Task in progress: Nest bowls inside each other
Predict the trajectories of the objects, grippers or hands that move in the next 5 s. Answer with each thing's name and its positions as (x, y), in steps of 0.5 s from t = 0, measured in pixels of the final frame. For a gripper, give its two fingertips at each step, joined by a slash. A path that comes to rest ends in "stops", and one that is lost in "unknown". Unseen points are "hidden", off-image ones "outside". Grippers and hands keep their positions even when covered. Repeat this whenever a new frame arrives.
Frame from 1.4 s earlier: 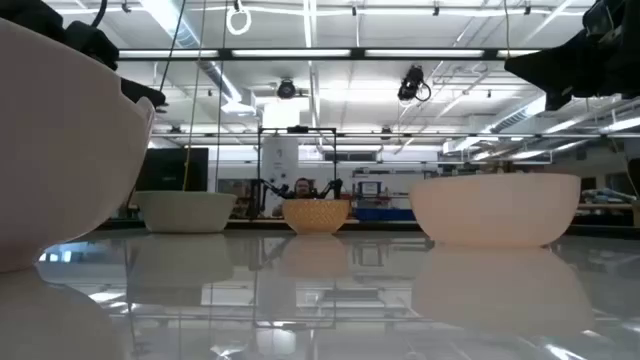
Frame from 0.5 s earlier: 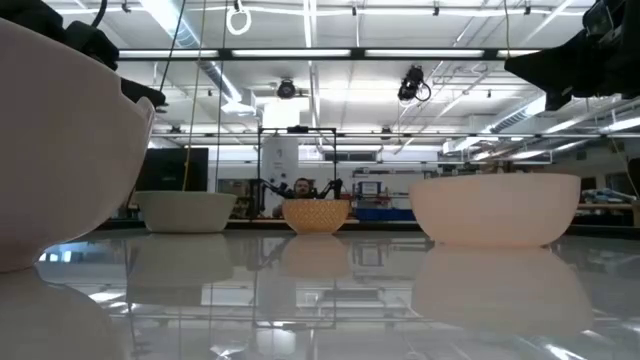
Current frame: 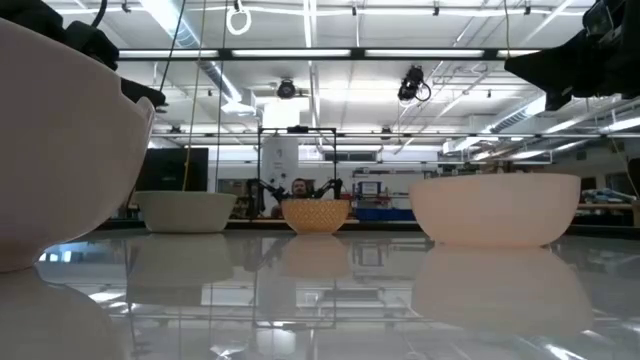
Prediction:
translucent pink bowl: (495, 208) (495, 208) (495, 208) (495, 208) (495, 208) (495, 208) (495, 208) (495, 208) (495, 208) (495, 208) (400, 205)
robot's left gripper: (162, 99)/(160, 97) (162, 98)/(160, 96) (172, 84)/(172, 82) (185, 104)/(184, 103) (192, 125)/(191, 118) (200, 112)/(204, 104) (207, 123)/(211, 114) (208, 120)/(206, 108) (198, 116)/(189, 98) (208, 139)/(208, 130) (221, 131)/(226, 118)
robot's right gripper: (506, 67)/(505, 67) (507, 58)/(506, 58) (494, 103)/(494, 104) (473, 99)/(473, 99) (453, 95)/(453, 95) (445, 99)/(445, 99) (424, 123)/(428, 127) (480, 146)/(489, 151) (506, 179)/(513, 180) (504, 215)/(508, 213) (419, 198)/(419, 198)

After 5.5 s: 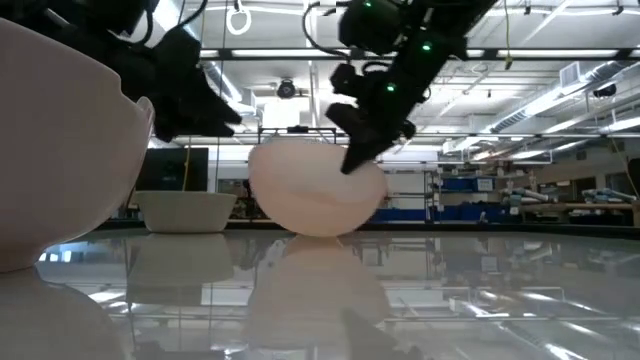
translucent pink bowl: (316, 186) (301, 177) (294, 167) (294, 158) (283, 159) (256, 158) (211, 145) (98, 82) (33, 78) (35, 123) (35, 132)
robot's left gripper: (234, 132)/(242, 119) (240, 144)/(248, 130) (242, 136)/(252, 125) (241, 138)/(251, 127) (241, 139)/(249, 134) (239, 142)/(239, 142) (217, 137)/(217, 137) (113, 63)/(113, 63) (87, 99)/(87, 99) (109, 119)/(79, 100) (184, 84)/(167, 71)
robot's right gripper: (344, 171)/(344, 171) (316, 146)/(317, 146) (326, 141)/(326, 141) (331, 140)/(331, 140) (315, 130)/(316, 130) (302, 101)/(310, 99) (343, 75)/(355, 78) (374, 118)/(384, 128) (368, 123)/(380, 135) (370, 131)/(382, 142) (366, 168)/(379, 176)

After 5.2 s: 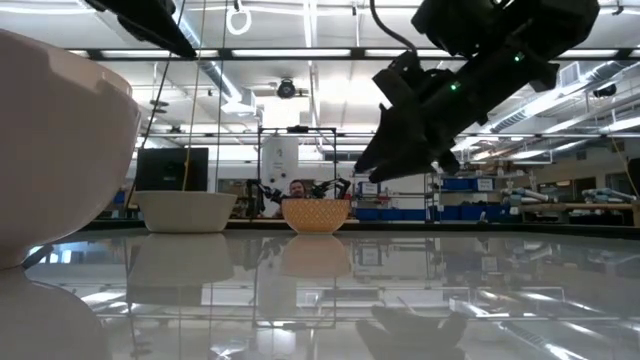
off-white bowl: (186, 211) (186, 211) (186, 211) (186, 211) (188, 211) (192, 211) (194, 211) (207, 193) (230, 164) (241, 158) (252, 152)
robot's left gripper: (196, 55)/(184, 41) (222, 100)/(221, 90) (238, 119)/(240, 109) (237, 133)/(242, 128) (193, 190)/(198, 191) (204, 181)/(206, 179) (201, 199)/(200, 200) (196, 209)/(196, 209) (209, 160)/(209, 160) (218, 172)/(218, 172) (231, 166)/(231, 166)
robot's right gripper: (358, 171)/(371, 180) (333, 173)/(346, 183) (321, 196)/(335, 201) (323, 170)/(336, 176) (327, 170)/(340, 174) (327, 171)/(340, 175) (327, 171)/(339, 175) (326, 170)/(338, 174) (300, 129)/(312, 139) (297, 107)/(307, 113) (298, 130)/(309, 134)

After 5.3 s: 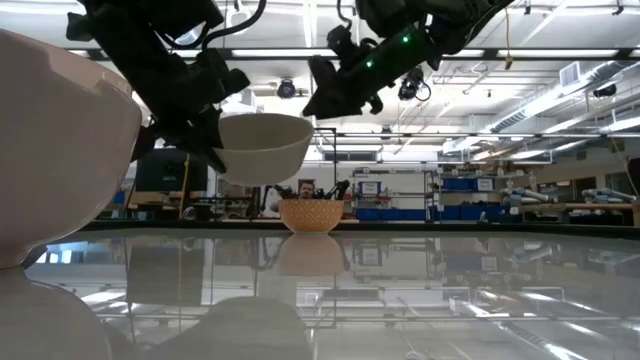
off-white bowl: (259, 149) (263, 151) (278, 163) (283, 172) (245, 155) (208, 137) (117, 50) (47, 33) (31, 66) (35, 80) (35, 80)
robot's left gripper: (228, 169)/(227, 169) (233, 167)/(232, 167) (248, 154)/(244, 159) (237, 125)/(240, 134) (247, 126)/(256, 127) (209, 123)/(209, 123) (137, 37)/(137, 37) outside (97, 90)/(71, 70) (149, 98)/(134, 85) (182, 99)/(179, 94)
robot's right gripper: (304, 114)/(315, 117) (296, 124)/(307, 129) (304, 139)/(304, 139) (322, 148)/(322, 148) (309, 105)/(309, 105) (330, 72)/(346, 68) (347, 88)/(367, 93) (350, 96)/(369, 102) (333, 122)/(352, 128) (329, 189)/(349, 192) (340, 217)/(355, 219)

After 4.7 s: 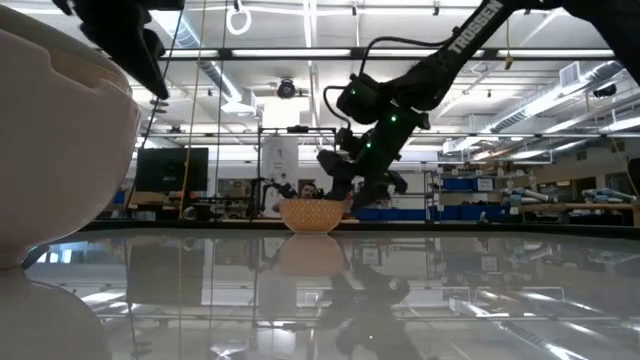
orange patterned bowl with blue interior: (311, 215) (326, 210) (307, 159) (300, 125) (284, 112) (226, 95) (85, 15) hidden hidden hidden hidden
robot's left gripper: (167, 97)/(158, 88) (186, 103)/(184, 99) (209, 95)/(203, 96) (262, 77)/(269, 70) (268, 98)/(274, 99) (244, 98)/(244, 98) (106, 42)/(104, 41) (63, 116)/(50, 110) (99, 66)/(55, 34) (184, 76)/(171, 63) (244, 71)/(240, 60)
robot's right gripper: (331, 208)/(351, 211) (347, 221)/(352, 222) (326, 159)/(327, 160) (326, 101)/(327, 101) (320, 90)/(321, 89) (328, 73)/(343, 71) (334, 86)/(355, 90) (342, 102)/(362, 106) (347, 98)/(367, 102) (417, 76)/(420, 88) (436, 1)/(431, 20)

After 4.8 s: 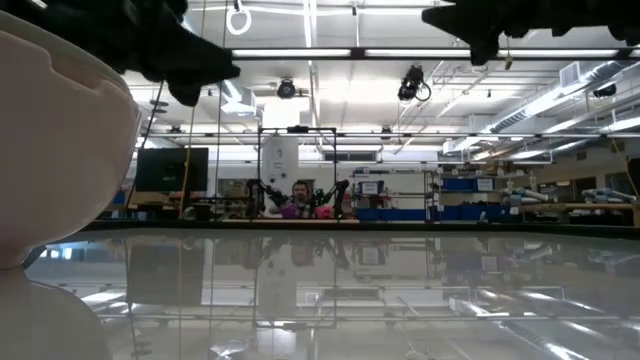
robot's left gripper: (238, 65)/(231, 52) (206, 45)/(202, 36) (179, 70)/(173, 61) (168, 79)/(162, 70) (172, 93)/(166, 85) (172, 90)/(166, 81) (172, 97)/(166, 87) stops
robot's right gripper: outside/(423, 18) outside/(464, 7) (493, 25)/(482, 45) (499, 44)/(489, 61) (503, 63)/(493, 80) (501, 68)/(491, 84) (507, 76)/(496, 92) (506, 58)/(495, 76) (511, 52)/(499, 66) stops

